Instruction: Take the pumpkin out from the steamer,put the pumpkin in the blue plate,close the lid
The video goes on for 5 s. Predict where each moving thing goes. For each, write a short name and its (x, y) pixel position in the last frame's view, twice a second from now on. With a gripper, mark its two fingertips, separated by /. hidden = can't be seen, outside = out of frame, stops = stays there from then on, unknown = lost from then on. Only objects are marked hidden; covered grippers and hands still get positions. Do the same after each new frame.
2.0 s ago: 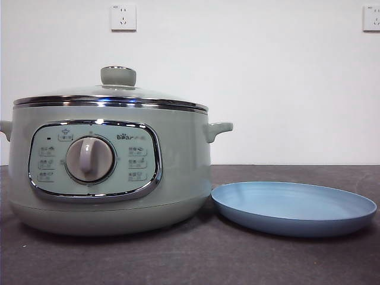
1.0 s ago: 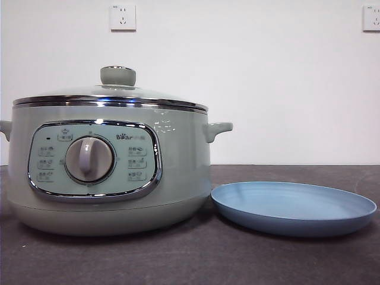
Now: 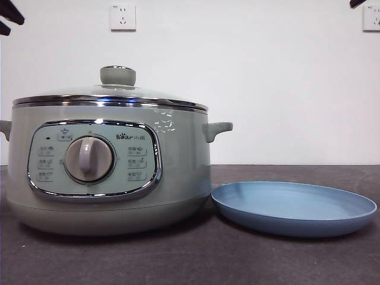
glass steamer lid: (111, 94) (111, 94) (111, 94) (111, 94) (111, 94) (101, 71) (81, 19) (74, 0) hidden hidden (14, 0)
left gripper: (9, 33)/(23, 22) (41, 29)/(68, 1) (96, 54)/(131, 33) (104, 84)/(140, 74) (105, 84)/(137, 80) (95, 60)/(126, 56) (77, 16)/(108, 13) outside outside outside outside
right gripper: (351, 6)/(379, 24) (337, 8)/(379, 36) (338, 8)/(379, 36) (338, 9)/(379, 36) (338, 9)/(379, 35) (330, 7)/(370, 36) (283, 3)/(319, 37) (188, 23)/(229, 53) (100, 86)/(150, 97) (104, 141)/(159, 144) (158, 64)/(212, 61)

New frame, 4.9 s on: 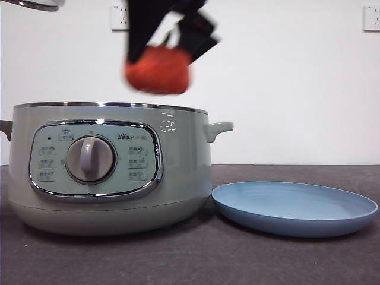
glass steamer lid: (12, 0) (22, 0) (26, 0) (30, 0) (49, 7) (88, 54) (107, 81) (112, 93) stops
small orange pumpkin: (158, 69) (298, 66) (301, 143) (299, 180) (303, 192) stops
left gripper: outside outside outside outside outside (97, 50)/(126, 49) (106, 69)/(137, 67) (108, 82)/(139, 80) (98, 45)/(135, 32) outside (0, 39)/(10, 25)
right gripper: (131, 63)/(183, 63) (265, 70)/(326, 54) (270, 147)/(324, 132) (264, 169)/(319, 161) (267, 125)/(327, 127) (284, 62)/(345, 72) (289, 52)/(351, 62) (290, 52)/(351, 63) (299, 30)/(355, 42) outside outside

